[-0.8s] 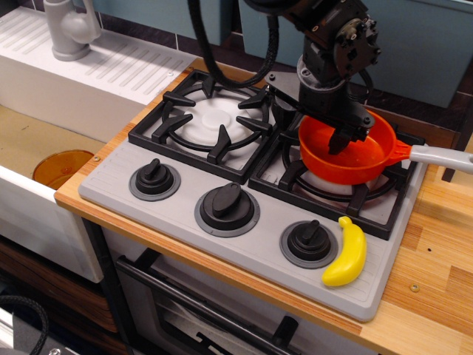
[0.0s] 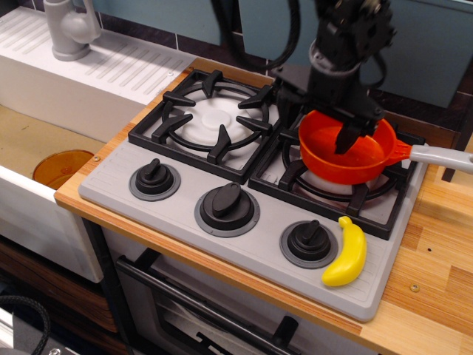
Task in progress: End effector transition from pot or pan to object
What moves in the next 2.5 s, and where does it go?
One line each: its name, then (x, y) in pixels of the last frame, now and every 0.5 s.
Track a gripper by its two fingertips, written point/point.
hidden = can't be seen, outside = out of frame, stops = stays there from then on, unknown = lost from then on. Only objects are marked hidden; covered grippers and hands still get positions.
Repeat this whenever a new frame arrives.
black robot gripper: (286, 127)/(340, 153) (302, 147)/(362, 175) (317, 166)/(384, 197) (336, 191)/(408, 224) (336, 229)/(404, 263) (336, 247)/(397, 276)

